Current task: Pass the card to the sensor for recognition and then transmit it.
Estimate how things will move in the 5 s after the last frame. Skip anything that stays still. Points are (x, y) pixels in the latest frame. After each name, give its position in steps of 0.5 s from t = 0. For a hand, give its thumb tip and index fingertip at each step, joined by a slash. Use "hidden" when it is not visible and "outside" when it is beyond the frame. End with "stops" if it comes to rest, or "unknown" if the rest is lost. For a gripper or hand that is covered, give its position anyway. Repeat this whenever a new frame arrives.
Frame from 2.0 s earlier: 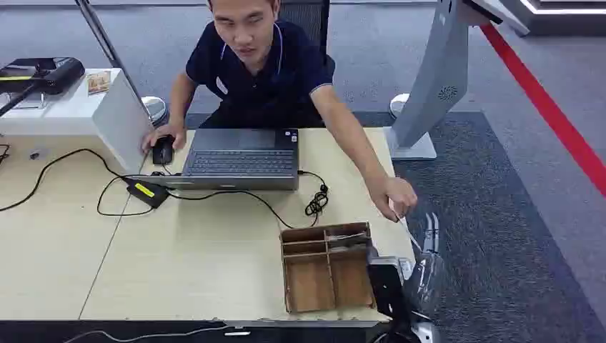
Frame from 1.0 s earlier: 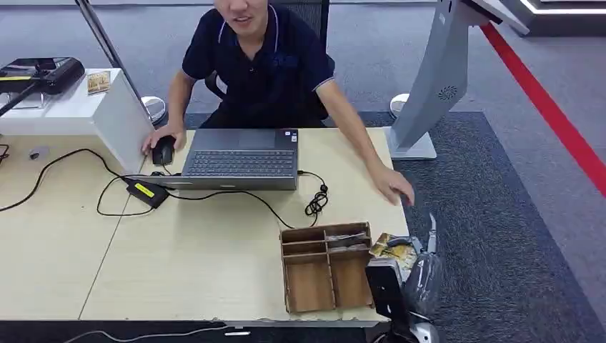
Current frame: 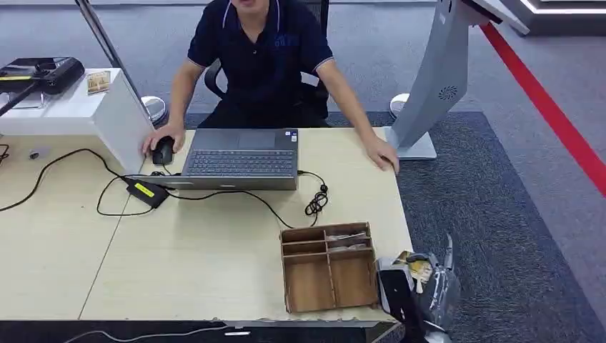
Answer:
yellow printed card: (412, 268) (416, 281) (417, 284) (418, 283) (418, 260) (413, 242) (401, 234) (388, 226) (386, 217) (364, 171) (355, 148)
robot hand: (405, 270)/(407, 260) (408, 281)/(410, 271) (410, 285)/(413, 276) (410, 284)/(413, 275) (411, 262)/(413, 251) (406, 245)/(409, 234) (394, 238)/(396, 226) (382, 230)/(383, 218) (380, 226)/(382, 210) (362, 220)/(419, 182) (362, 225)/(422, 186)
human hand on the left: (175, 151)/(152, 148) (175, 150)/(154, 148) (175, 150)/(154, 148) (175, 149)/(153, 148) (171, 146)/(149, 149) (168, 143)/(146, 149) stops
human hand on the right: (383, 169)/(396, 172) (376, 167)/(385, 170) (374, 166)/(388, 168) (373, 168)/(388, 170) (364, 161)/(376, 162) (356, 163)/(370, 165) (351, 176)/(373, 184) (345, 190)/(375, 204) (350, 186)/(373, 204) (356, 168)/(365, 167) (349, 147)/(359, 146)

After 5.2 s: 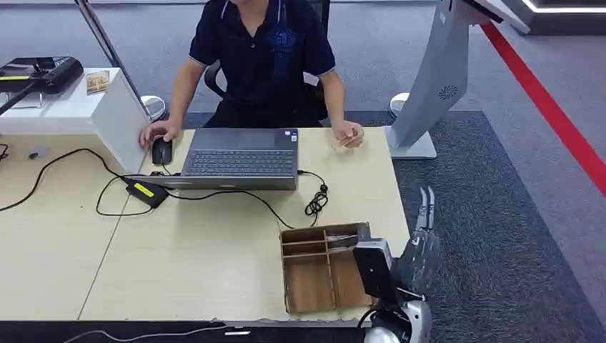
yellow printed card: (351, 139) (302, 106) (268, 93) (258, 86) (257, 86) (258, 84) (258, 84) (258, 86) stops
robot hand: (363, 226)/(422, 188) (369, 233)/(431, 194) (375, 238)/(437, 199) (372, 241)/(431, 201) (367, 245)/(419, 203) (348, 254)/(390, 206) (333, 261)/(367, 211) (327, 267)/(354, 216) (328, 269)/(352, 218) (332, 265)/(354, 214) (334, 258)/(355, 206)
human hand on the left: (166, 139)/(147, 144) (221, 116)/(211, 122) (271, 92)/(271, 101) (260, 87)/(261, 97) (257, 83)/(256, 94) (257, 84)/(255, 94) (257, 85)/(255, 94) (256, 86)/(255, 94) stops
human hand on the right: (347, 138)/(357, 138) (301, 106)/(303, 110) (272, 90)/(267, 102) (258, 81)/(254, 90) (260, 80)/(252, 87) (260, 79)/(251, 89) (260, 78)/(250, 91) (261, 81)/(252, 92) (268, 88)/(262, 99) (285, 91)/(282, 102) (300, 81)/(301, 89)

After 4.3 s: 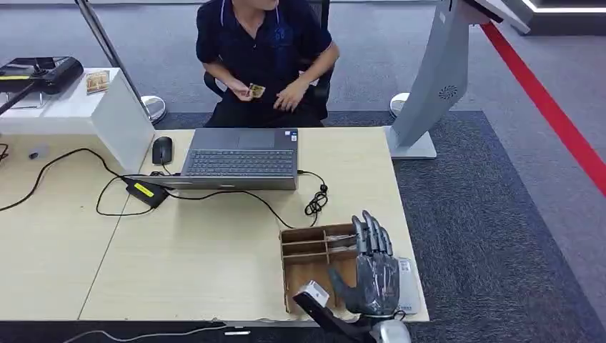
robot hand: (331, 268)/(354, 217) (333, 261)/(355, 209) (335, 253)/(356, 202) (336, 250)/(355, 199) (335, 250)/(354, 200) (334, 250)/(352, 201) (337, 248)/(350, 208) (340, 244)/(348, 212) (338, 247)/(352, 205) stops
human hand on the right: (278, 95)/(275, 107) (294, 85)/(293, 94) (309, 76)/(312, 82) (302, 76)/(304, 85) (280, 83)/(278, 98) (262, 88)/(257, 108) stops

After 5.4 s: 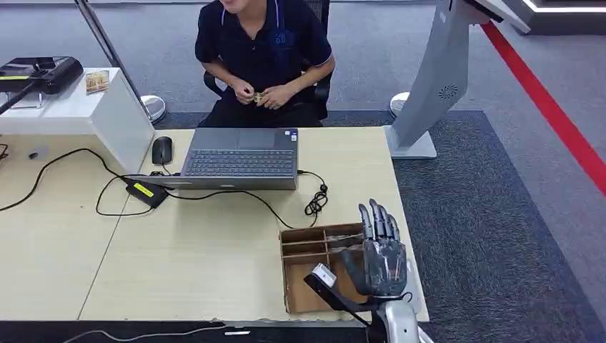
yellow printed card: (259, 98) (259, 98) (259, 92) (259, 86) stops
robot hand: (345, 251)/(362, 205) (349, 250)/(365, 206) (348, 249)/(363, 207) (348, 248)/(360, 207) (347, 246)/(357, 208) (346, 246)/(355, 208) (339, 243)/(347, 207) (332, 241)/(339, 206) (332, 241)/(338, 206) (334, 241)/(341, 207) (338, 242)/(344, 209)
human hand on the left: (254, 92)/(254, 99) (254, 92)/(254, 99) (256, 87)/(256, 96) (259, 81)/(259, 93) (261, 76)/(261, 90) (256, 80)/(256, 94) stops
human hand on the right: (263, 93)/(258, 104) (263, 93)/(258, 104) (263, 86)/(256, 98) (263, 79)/(254, 92) (262, 72)/(253, 85) (260, 79)/(251, 89) stops

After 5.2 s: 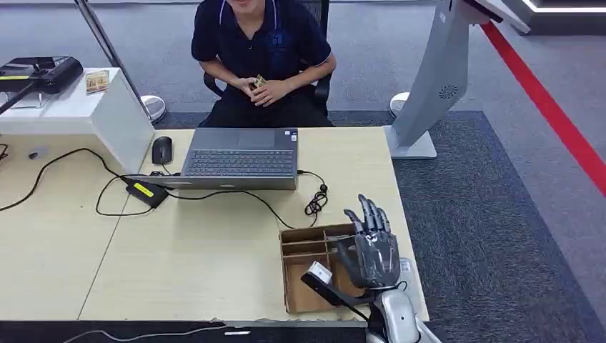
yellow printed card: (259, 82) (260, 82) (260, 82) (260, 82) (260, 82) (260, 82) (260, 81) (261, 81) (294, 90) (362, 114) (363, 140)
beige printed card: (347, 239) (347, 239) (347, 239) (347, 239) (347, 239) (345, 237) (342, 235) (342, 235) (393, 195) (415, 173) (383, 151)
robot hand: (340, 243)/(346, 210) (341, 243)/(346, 214) (341, 243)/(346, 215) (343, 243)/(346, 219) (345, 242)/(347, 223) (348, 241)/(346, 227) (353, 239)/(345, 230) (353, 239)/(346, 230) (399, 208)/(388, 198) (421, 192)/(412, 179) (390, 170)/(382, 157)
human hand on the left: (256, 80)/(254, 95) (256, 80)/(254, 95) (257, 80)/(254, 95) (257, 80)/(254, 95) (257, 80)/(254, 95) (257, 79)/(254, 95) (258, 79)/(255, 95) (259, 78)/(259, 97) (248, 85)/(244, 101) (216, 103)/(204, 113) (173, 119)/(157, 126)
human hand on the right: (262, 81)/(252, 93) (263, 81)/(252, 93) (263, 81)/(252, 93) (263, 81)/(252, 93) (263, 81)/(252, 93) (263, 81)/(252, 92) (263, 80)/(252, 90) (263, 77)/(251, 86) (300, 84)/(290, 96) (374, 104)/(374, 121) (380, 129)/(387, 147)

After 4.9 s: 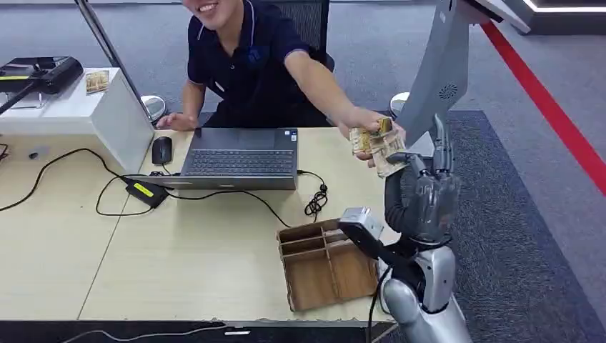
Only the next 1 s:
yellow printed card: (367, 137) (347, 152) (354, 132)
beige printed card: (388, 153) (365, 147) (365, 129)
robot hand: (395, 171)/(387, 158) (369, 162)/(359, 152) (338, 179)/(368, 135)
human hand on the right: (382, 126)/(393, 145) (371, 141)/(365, 157) (371, 121)/(368, 138)

